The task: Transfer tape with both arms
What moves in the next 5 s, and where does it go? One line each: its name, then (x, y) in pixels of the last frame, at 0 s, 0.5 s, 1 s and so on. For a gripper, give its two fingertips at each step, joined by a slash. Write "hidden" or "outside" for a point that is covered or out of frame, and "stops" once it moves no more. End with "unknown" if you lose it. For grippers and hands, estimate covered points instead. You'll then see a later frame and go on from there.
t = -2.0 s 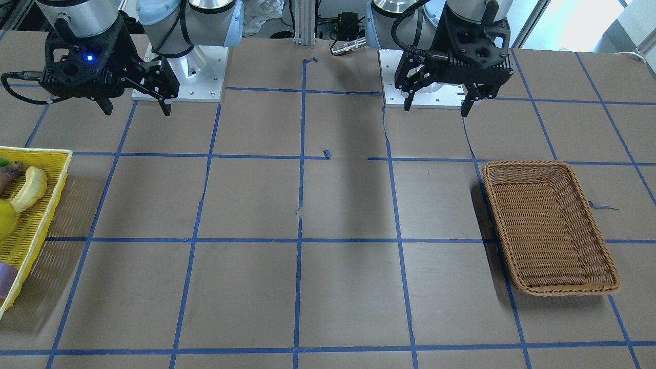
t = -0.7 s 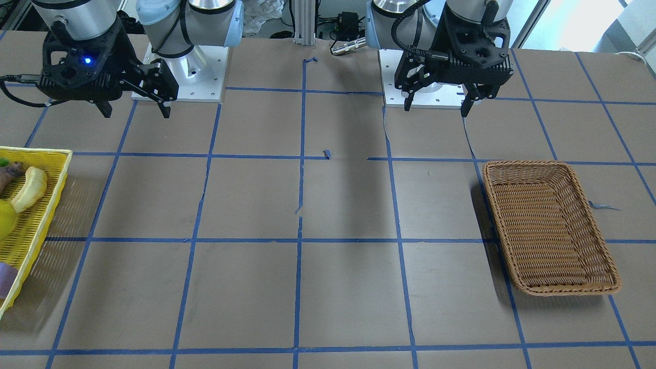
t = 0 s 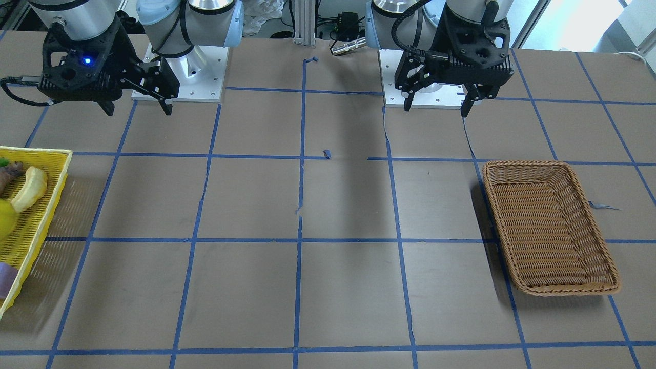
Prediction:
yellow tape roll: (1, 219) (1, 219) (1, 219) (1, 219) (1, 219) (1, 219) (1, 219) (15, 219) (66, 219) (117, 218) (227, 243)
robot's right gripper: (168, 111)/(115, 112) (164, 110)/(110, 110) (162, 115)/(109, 114) (93, 145)/(39, 150) (13, 181)/outside (3, 212)/outside (13, 219)/outside (10, 219)/outside (0, 197)/outside (121, 202)/(110, 203) (258, 237)/(248, 236)

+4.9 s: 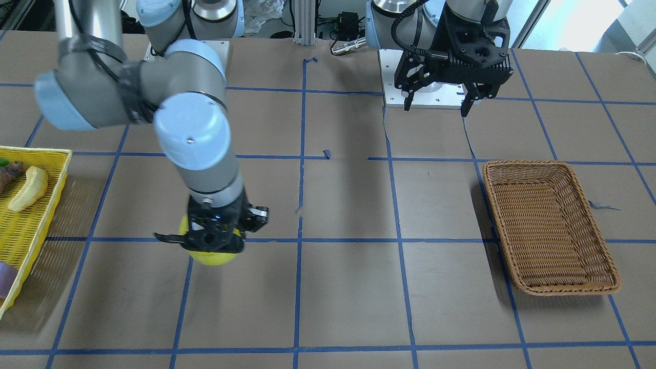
yellow tape roll: (211, 240) (281, 252) (290, 252) (299, 252) (304, 252) (304, 252) (313, 252) (334, 251) (355, 250) (457, 234) (550, 219)
robot's left gripper: (461, 114)/(409, 109) (463, 127)/(414, 121) (430, 177)/(392, 167) (393, 196)/(362, 190) (363, 224)/(334, 234) (342, 238)/(311, 250) (331, 245)/(314, 251) (325, 249)/(317, 252) (370, 250)/(361, 251) (484, 235)/(474, 234) (583, 229)/(573, 226)
robot's right gripper: (237, 230)/(226, 230) (316, 248)/(307, 247) (335, 244)/(314, 244) (296, 225)/(253, 227) (186, 179)/(134, 182) (148, 137)/(93, 140) (159, 134)/(107, 130) (175, 139)/(123, 136) (175, 133)/(122, 130) (175, 132)/(123, 130) (180, 130)/(127, 130)

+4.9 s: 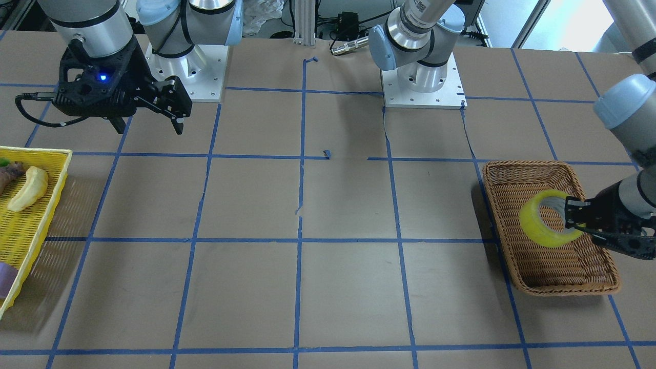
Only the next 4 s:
robot's left gripper: (572, 228)/(562, 225) (569, 232)/(561, 230) (592, 224)/(556, 213) (564, 180)/(515, 169) (479, 146)/(425, 144) (461, 147)/(407, 143) (459, 138)/(406, 132) (463, 129)/(410, 125) (463, 129)/(411, 125)

